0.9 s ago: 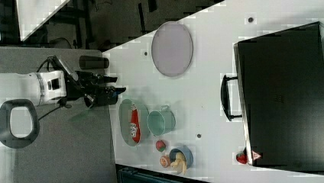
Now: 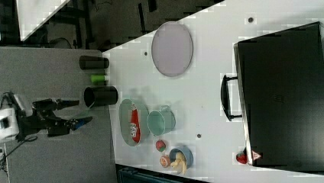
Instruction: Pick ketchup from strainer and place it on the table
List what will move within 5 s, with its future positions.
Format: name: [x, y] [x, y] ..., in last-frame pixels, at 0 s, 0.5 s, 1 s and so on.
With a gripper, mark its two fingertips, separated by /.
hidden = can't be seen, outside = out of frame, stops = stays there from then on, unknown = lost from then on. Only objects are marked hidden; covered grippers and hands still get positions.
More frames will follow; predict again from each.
red ketchup bottle: [135, 125] [135, 125] [135, 125] [135, 125] [135, 125] [134, 124] [130, 124] [119, 124] [109, 124] [110, 114] [123, 95]
black robot gripper: [79, 103]/[92, 118] [82, 119]/[93, 127] [88, 132]/[97, 134] [105, 131]/[113, 133] [122, 130]/[128, 131] [133, 129]/[138, 130] [129, 129]/[134, 129] [118, 130]/[124, 130] [107, 131]/[113, 131] [108, 122]/[114, 122] [120, 104]/[126, 105]

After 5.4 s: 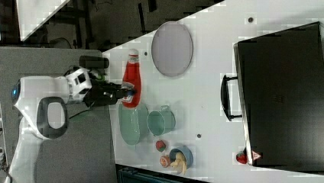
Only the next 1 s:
red ketchup bottle: [132, 81] [156, 89] [179, 96]
black robot gripper: [128, 91]/[135, 93] [153, 99]/[159, 100] [175, 106]/[182, 107]

